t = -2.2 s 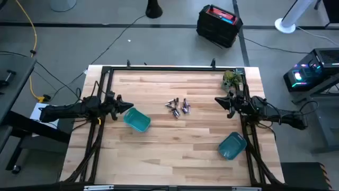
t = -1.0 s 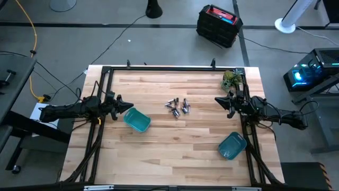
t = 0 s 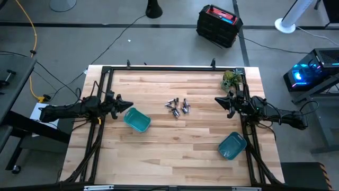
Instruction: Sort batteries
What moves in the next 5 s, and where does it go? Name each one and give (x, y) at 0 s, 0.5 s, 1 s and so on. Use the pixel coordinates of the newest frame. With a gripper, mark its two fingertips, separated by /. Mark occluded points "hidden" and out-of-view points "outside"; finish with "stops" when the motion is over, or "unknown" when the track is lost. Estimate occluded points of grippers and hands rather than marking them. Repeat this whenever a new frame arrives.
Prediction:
robot's left gripper: (133, 103)/(133, 103) (136, 83)/(136, 83) (175, 85)/(175, 85) (167, 96)/(168, 96) (169, 97)/(170, 102) (170, 97)/(171, 103) (170, 98)/(170, 99) (148, 110)/(148, 111) (133, 124)/(133, 124) (133, 123)/(136, 126) (134, 122)/(137, 125)
robot's right gripper: (215, 98)/(215, 98) (215, 99)/(215, 99) (230, 82)/(230, 82) (199, 98)/(199, 98) (199, 88)/(201, 86) (206, 85)/(209, 82) (206, 86)/(209, 82) (198, 94)/(201, 90) (187, 105)/(189, 102) (175, 102)/(178, 100) (175, 102)/(177, 101)

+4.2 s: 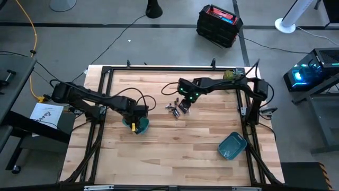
dark cylindrical battery: (177, 101) hidden hidden hidden hidden hidden hidden hidden (236, 143) stops
silver AA battery: hidden hidden hidden (194, 101) (206, 101) (214, 101) (220, 101) (224, 101) stops
robot's left gripper: (134, 126)/(135, 127) (134, 123)/(137, 126) (134, 121)/(137, 124) (138, 107)/(141, 110) (151, 97)/(153, 99) (156, 92)/(158, 94) (168, 95)/(169, 98) (177, 103)/(176, 107) (168, 100)/(169, 104) (167, 101)/(168, 104) (166, 94)/(166, 94)
robot's right gripper: (183, 106)/(185, 103) (176, 101)/(179, 99) (176, 102)/(177, 102) (183, 88)/(184, 88) (212, 116)/(212, 115) (230, 153)/(231, 152) (227, 153)/(232, 150) (225, 142)/(230, 136) (220, 132)/(227, 127) (219, 129)/(225, 124) (217, 126)/(224, 120)

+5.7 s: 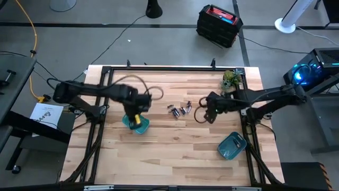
robot's left gripper: (136, 120)/(136, 120) (136, 120)/(138, 124) (142, 110)/(144, 115) (145, 107)/(148, 111) (147, 105)/(149, 109) (147, 104)/(149, 109) (148, 102)/(151, 107) (154, 99)/(156, 104) (159, 86)/(162, 90) (161, 78)/(164, 82) (162, 81)/(164, 84)
robot's right gripper: (206, 111)/(211, 104) (197, 106)/(201, 100) (191, 112)/(192, 105) (189, 112)/(187, 106) (189, 116)/(187, 112) (187, 107)/(187, 105) (208, 110)/(213, 107) (212, 110)/(216, 109) (212, 113)/(213, 113) (232, 144)/(233, 143) (202, 125)/(203, 125)

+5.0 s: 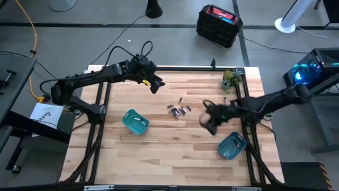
silver AA battery: (226, 101) hidden (226, 101) hidden (226, 101) (226, 101) (226, 101) hidden hidden hidden (139, 122)
robot's left gripper: (162, 81)/(164, 84) (155, 66)/(155, 70) (141, 58)/(141, 62) (142, 61)/(142, 65) (142, 61)/(143, 66) (145, 61)/(146, 66) (147, 62)/(148, 66) (146, 61)/(147, 65) (145, 58)/(147, 62) stops
robot's right gripper: (202, 125)/(203, 125) (159, 110)/(159, 110) (137, 118)/(137, 116) (154, 115)/(153, 109) (185, 110)/(187, 104) (215, 101)/(222, 100) (222, 101)/(229, 101) (218, 99)/(219, 99) (183, 89)/(183, 89) (147, 111)/(147, 111) (138, 117)/(138, 114)

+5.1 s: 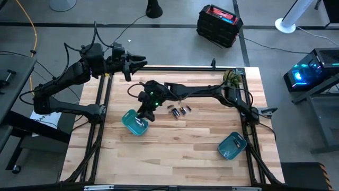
silver AA battery: (139, 122) (137, 129) stops
robot's left gripper: (145, 58)/(147, 62) (145, 58)/(147, 62) (145, 58)/(147, 62) (145, 57)/(147, 61) (145, 57)/(147, 61) (145, 57)/(147, 61) (144, 56)/(146, 60) (144, 55)/(146, 60) (144, 55)/(147, 60) (144, 55)/(146, 60) (142, 51)/(145, 56)
robot's right gripper: (138, 117)/(138, 112) (172, 115)/(172, 111) (210, 108)/(215, 105) (229, 108)/(235, 107) (232, 109)/(238, 108) (224, 105)/(230, 104) (235, 101)/(240, 100) (228, 102)/(231, 101) (234, 104)/(234, 104) (230, 104)/(230, 104) (234, 109)/(234, 109)

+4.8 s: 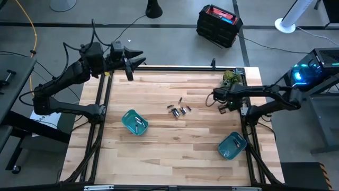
small silver battery: hidden hidden hidden hidden hidden hidden hidden (219, 112) (207, 118) hidden hidden
robot's left gripper: (143, 52)/(146, 58) (142, 50)/(145, 55) (142, 47)/(145, 53) (141, 46)/(144, 51) (141, 46)/(144, 51) (140, 45)/(144, 50) (141, 46)/(145, 51) (142, 47)/(146, 52) (143, 51)/(146, 55) stops
robot's right gripper: (234, 109)/(234, 109) (237, 111)/(237, 111) (235, 102)/(235, 102) (241, 99)/(241, 99) (236, 98)/(236, 98) (237, 98)/(237, 98) (231, 101)/(231, 101) (224, 103)/(224, 103) (202, 112)/(204, 111) (197, 124)/(202, 122) (199, 122)/(201, 121)

